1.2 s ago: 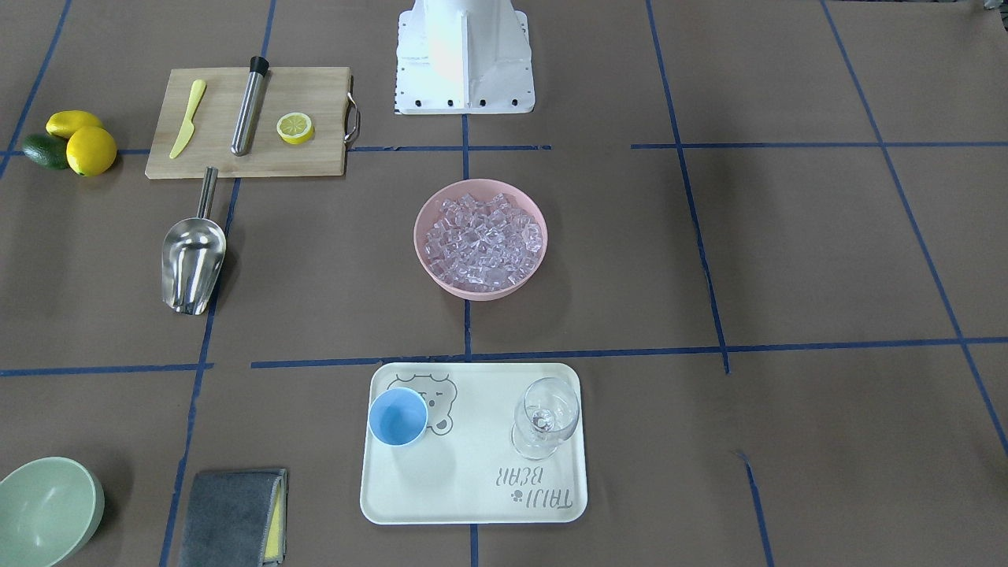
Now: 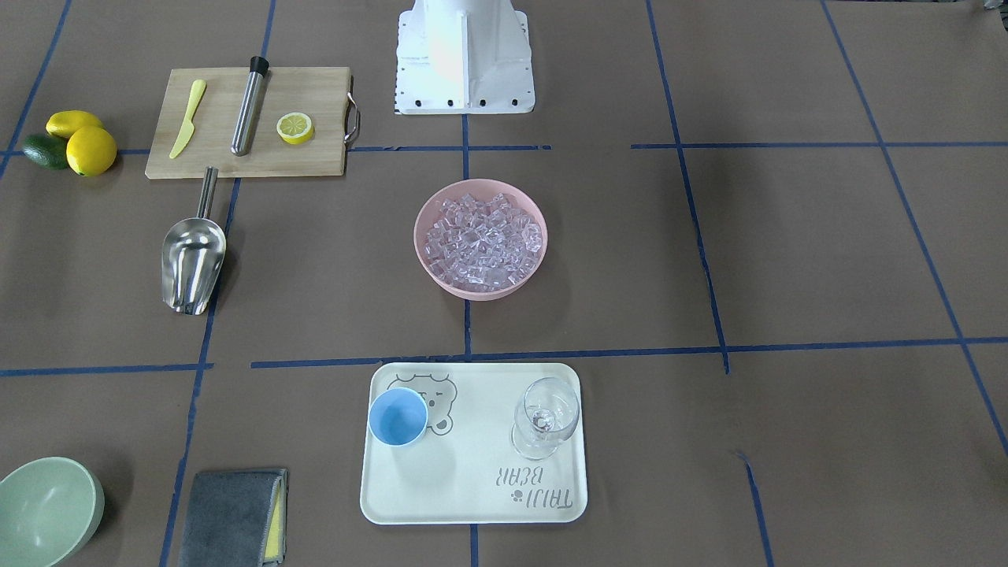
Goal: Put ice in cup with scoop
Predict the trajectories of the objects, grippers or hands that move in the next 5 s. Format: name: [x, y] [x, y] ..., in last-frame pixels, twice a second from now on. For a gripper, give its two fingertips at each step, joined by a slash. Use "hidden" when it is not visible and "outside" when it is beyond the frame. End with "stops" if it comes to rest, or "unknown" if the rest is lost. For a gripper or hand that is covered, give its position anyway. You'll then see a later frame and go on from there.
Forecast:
robot's left gripper: outside outside outside outside outside/[1001, 249] [917, 295]/[862, 248] [750, 276]/[723, 225] [633, 267]/[622, 218] [568, 262]/[558, 217] [549, 266]/[539, 221] [547, 267]/[536, 223]
robot's right gripper: outside outside outside outside outside outside outside outside outside outside [30, 197]/outside

